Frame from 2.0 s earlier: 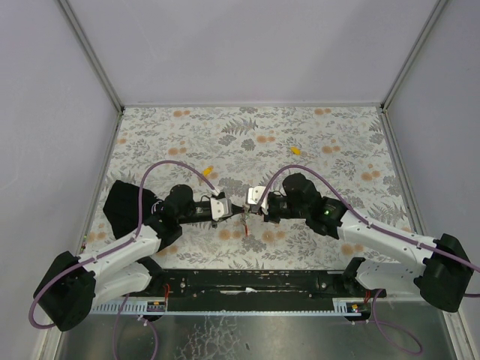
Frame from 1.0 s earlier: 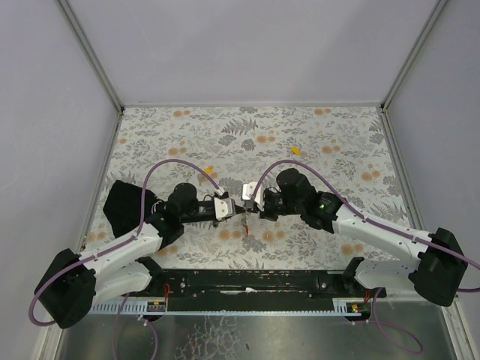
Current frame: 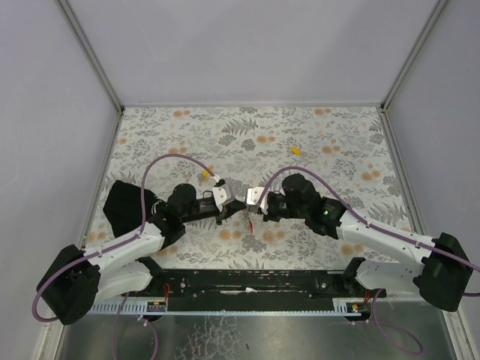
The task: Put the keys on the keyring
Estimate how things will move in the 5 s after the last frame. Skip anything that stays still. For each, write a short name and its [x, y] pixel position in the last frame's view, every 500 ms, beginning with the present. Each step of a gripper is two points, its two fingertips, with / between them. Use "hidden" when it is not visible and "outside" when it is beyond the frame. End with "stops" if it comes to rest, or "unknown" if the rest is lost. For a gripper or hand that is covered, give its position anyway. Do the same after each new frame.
robot's right gripper: [250, 209]/[250, 209] [254, 210]/[255, 204] [249, 207]/[251, 200] [248, 204]/[251, 200] [247, 205]/[250, 201] [248, 203]/[249, 202] [250, 202]/[252, 199] [256, 208]/[260, 200] [253, 210]/[254, 199] [253, 215]/[253, 207] [251, 213]/[251, 213]

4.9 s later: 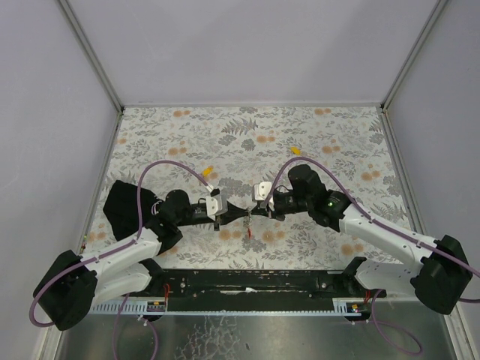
robot's left gripper: [250, 213]/[250, 213] [247, 208]/[249, 214] [248, 203]/[250, 211] [251, 205]/[252, 208] [252, 204]/[253, 205] [252, 205]/[252, 205] [251, 204]/[251, 204] [249, 208]/[249, 208] [248, 209]/[248, 209] [246, 201]/[249, 207] [250, 199]/[253, 206]
robot's right gripper: [251, 213]/[251, 213] [252, 206]/[252, 206] [253, 208]/[253, 208] [253, 206]/[253, 206] [254, 205]/[254, 205] [254, 204]/[254, 204] [255, 204]/[255, 204] [253, 208]/[253, 208] [251, 209]/[251, 209] [254, 203]/[254, 203] [255, 204]/[255, 204]

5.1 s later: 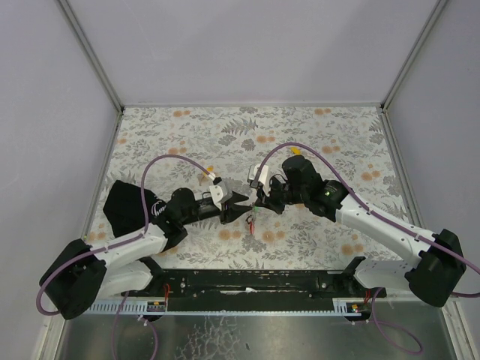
robot's left gripper: [250, 199]/[253, 206] [253, 203]/[253, 204] [254, 204]/[254, 204] [253, 205]/[253, 205] [251, 207]/[251, 207] [251, 209]/[251, 209] [248, 206]/[249, 207] [250, 199]/[253, 207] [255, 203]/[256, 208] [257, 208]/[257, 208] [255, 209]/[255, 209]

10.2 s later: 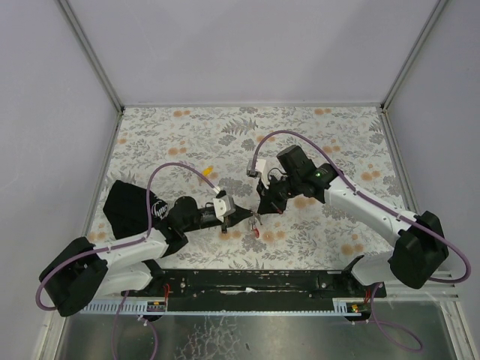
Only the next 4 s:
red-handled metal keyring: [254, 225] [255, 222] [260, 219] [270, 210] [287, 211] [301, 211] stops
key with green tag: [259, 218] [257, 213] [271, 206] [286, 198] [312, 206] [328, 212] stops
robot's left gripper: [254, 213]/[254, 213] [252, 209]/[252, 209] [243, 196]/[249, 208] [220, 179]/[239, 195] [199, 174]/[223, 180] [193, 182]/[214, 179] [175, 177]/[196, 168] [150, 172]/[177, 169] [154, 177]/[182, 176]
robot's right gripper: [259, 212]/[259, 212] [258, 208]/[258, 208] [266, 201]/[266, 201] [283, 182]/[283, 182] [312, 197]/[312, 197] [320, 196]/[329, 198] [331, 177]/[356, 184] [352, 180]/[383, 183] [347, 188]/[377, 190]

